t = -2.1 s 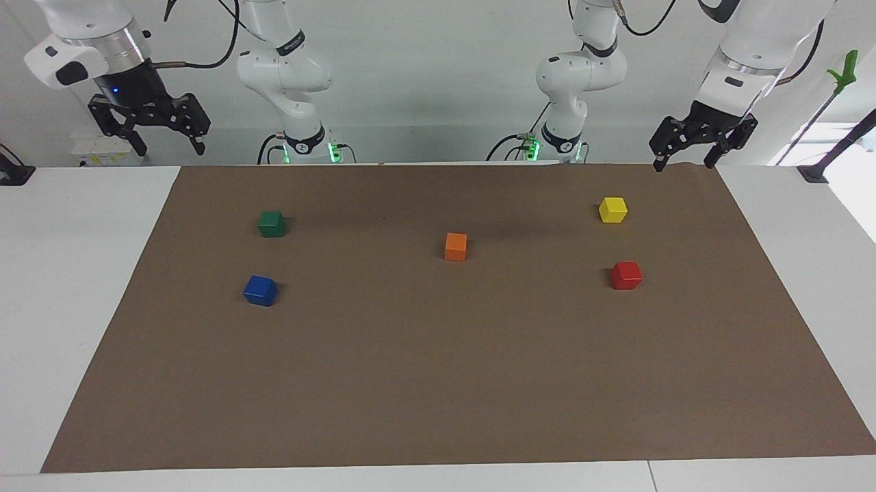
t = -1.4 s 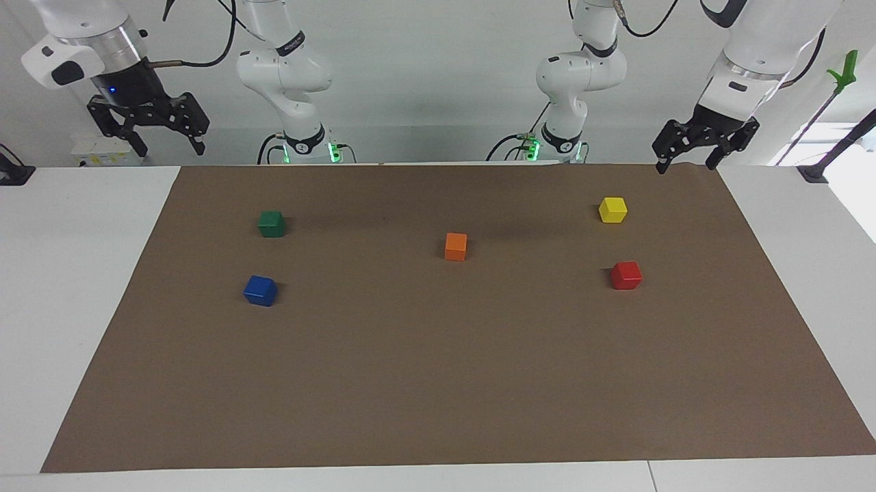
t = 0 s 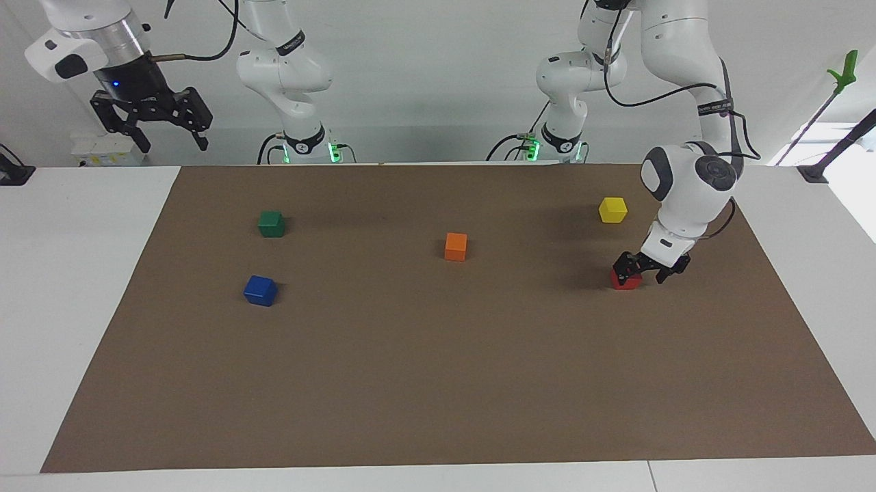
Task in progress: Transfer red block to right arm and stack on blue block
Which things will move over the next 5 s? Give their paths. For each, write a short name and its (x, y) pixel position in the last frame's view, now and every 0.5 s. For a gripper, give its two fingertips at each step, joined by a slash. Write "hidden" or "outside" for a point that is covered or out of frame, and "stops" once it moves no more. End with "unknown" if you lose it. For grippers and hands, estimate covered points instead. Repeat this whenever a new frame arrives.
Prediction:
red block: (626, 276) (629, 277) (628, 246) (550, 170) (488, 123) (486, 119) (487, 119) (484, 119) stops
robot's left gripper: (623, 283)/(659, 281) (615, 286)/(644, 284) (620, 257)/(639, 252) (535, 156)/(550, 149) (484, 143)/(489, 131) (486, 141)/(489, 128) (486, 140)/(489, 127) (482, 139)/(486, 127) stops
robot's right gripper: (148, 148)/(202, 146) (183, 167)/(228, 158) (250, 188)/(282, 165) (307, 191)/(321, 158) (374, 173)/(369, 133) (424, 149)/(401, 110) (454, 146)/(420, 116) (468, 154)/(438, 122) (490, 147)/(459, 114) (498, 140)/(467, 107) (497, 129)/(477, 107)

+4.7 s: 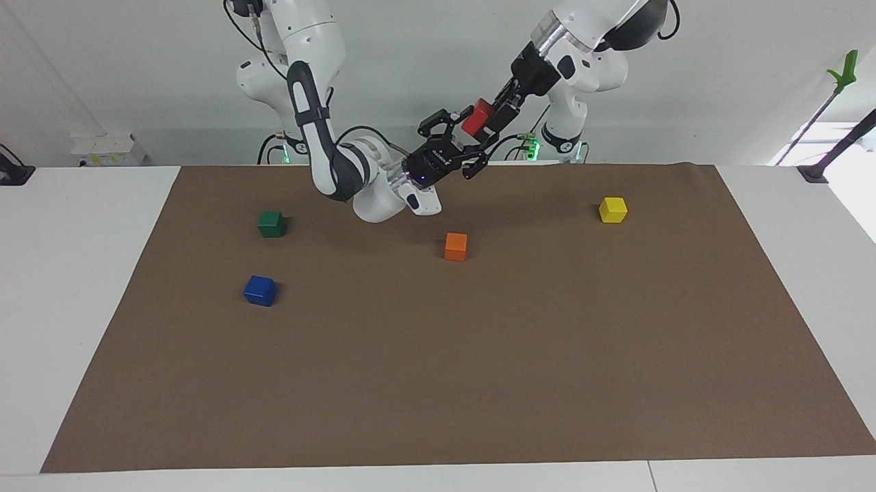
red block: (478, 119) (479, 119) (481, 121) (482, 129) (473, 148) (453, 174) (411, 205) (360, 232) (291, 240) (256, 258) (250, 274)
robot's left gripper: (477, 139)/(481, 127) (478, 139)/(481, 127) (481, 139)/(487, 118) (530, 150)/(532, 132) (616, 193)/(628, 173) (660, 171)/(699, 158) (673, 179)/(719, 171) (666, 186)/(710, 181) (660, 170)/(705, 165) (656, 169)/(702, 165) (649, 169)/(694, 167)
robot's right gripper: (498, 135)/(473, 108) (497, 129)/(477, 107) (498, 131)/(478, 110) (500, 138)/(481, 116) (490, 164)/(477, 140) (463, 186)/(465, 159) (418, 227)/(434, 208) (351, 246)/(374, 236) (273, 247)/(299, 246) (247, 264)/(271, 269) (243, 282)/(266, 288)

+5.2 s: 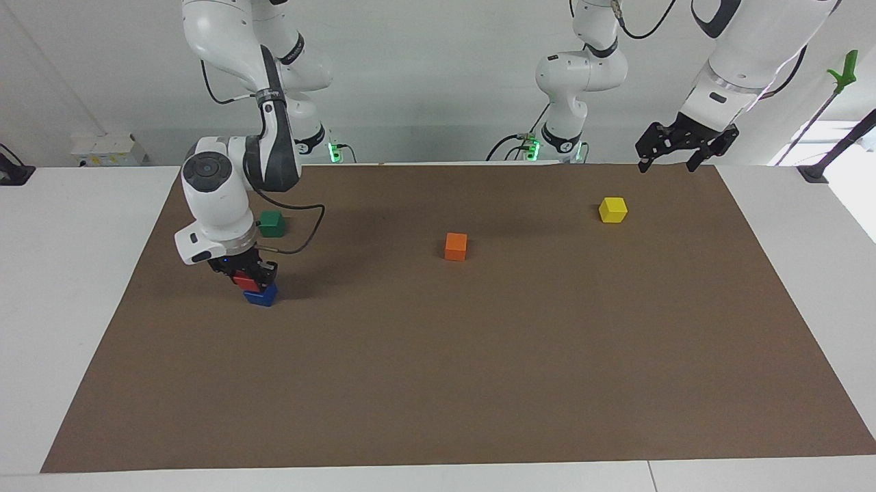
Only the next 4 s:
robot's right gripper: (238, 282)/(262, 288) (240, 286)/(263, 293) (240, 288)/(263, 295) (235, 285)/(268, 296) (202, 269)/(248, 276) (185, 210)/(238, 209) (175, 178)/(228, 175) (162, 169)/(215, 167) (165, 164)/(218, 162)

